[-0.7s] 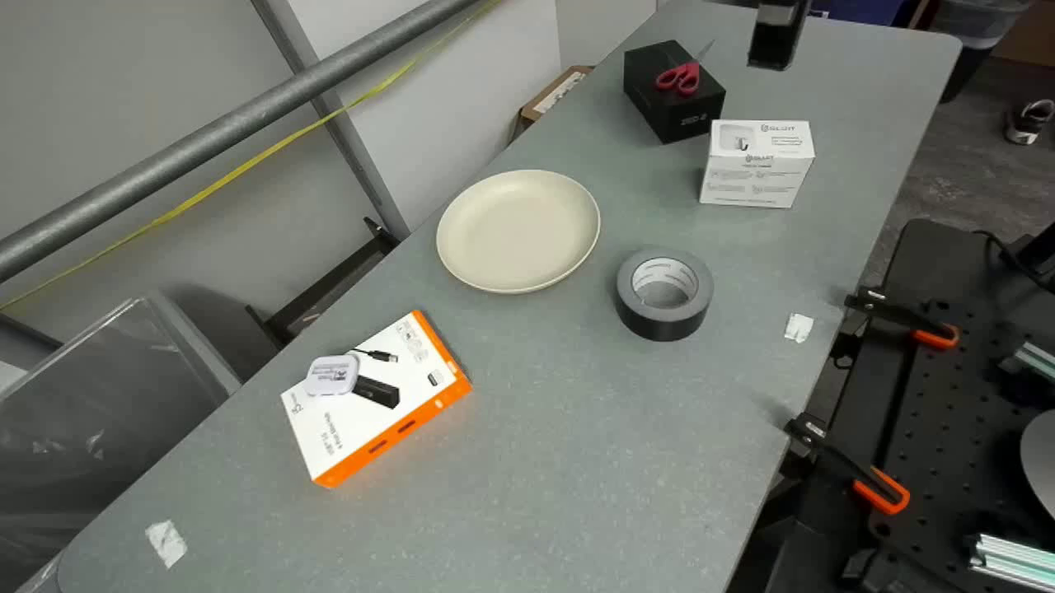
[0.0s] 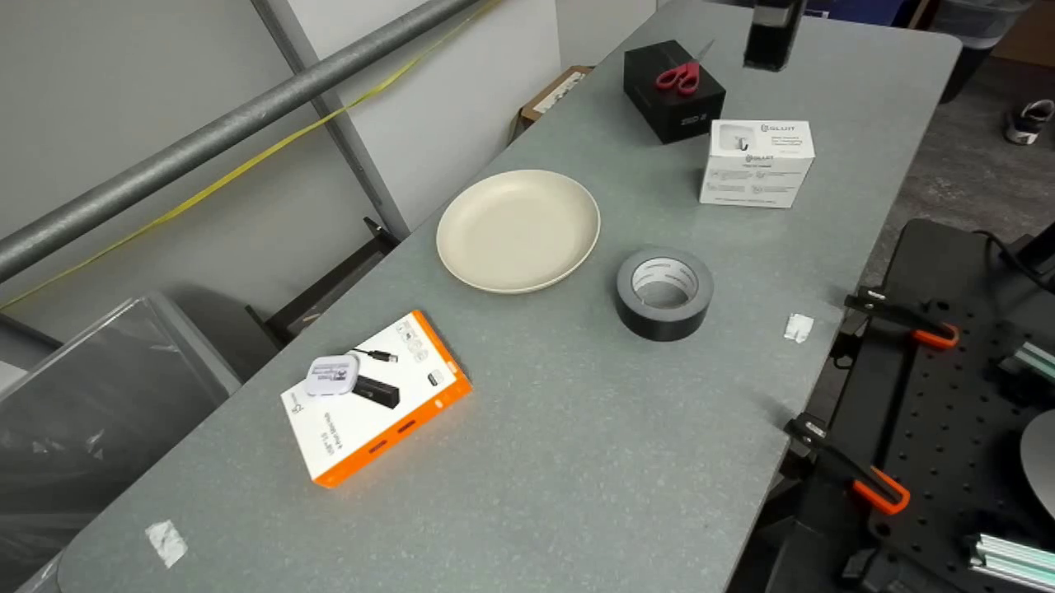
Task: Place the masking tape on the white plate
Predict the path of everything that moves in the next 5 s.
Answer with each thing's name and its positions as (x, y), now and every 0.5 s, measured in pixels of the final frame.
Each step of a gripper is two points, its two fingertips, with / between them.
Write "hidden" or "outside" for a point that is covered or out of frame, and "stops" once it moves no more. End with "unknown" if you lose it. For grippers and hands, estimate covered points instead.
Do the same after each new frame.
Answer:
roll of gray tape: (663, 295) (663, 295) (663, 295) (663, 295) (659, 291) (650, 283) (641, 275) (618, 254) (579, 218) (540, 183) (520, 198)
black robot gripper: (762, 69)/(780, 38) (734, 166)/(761, 126) (723, 204)/(753, 161) (704, 232)/(738, 190) (681, 258)/(717, 220) (668, 259)/(695, 232) (656, 261)/(674, 243) (632, 246)/(645, 233) (593, 212)/(608, 199) (555, 178)/(571, 166) (535, 195)/(552, 184)

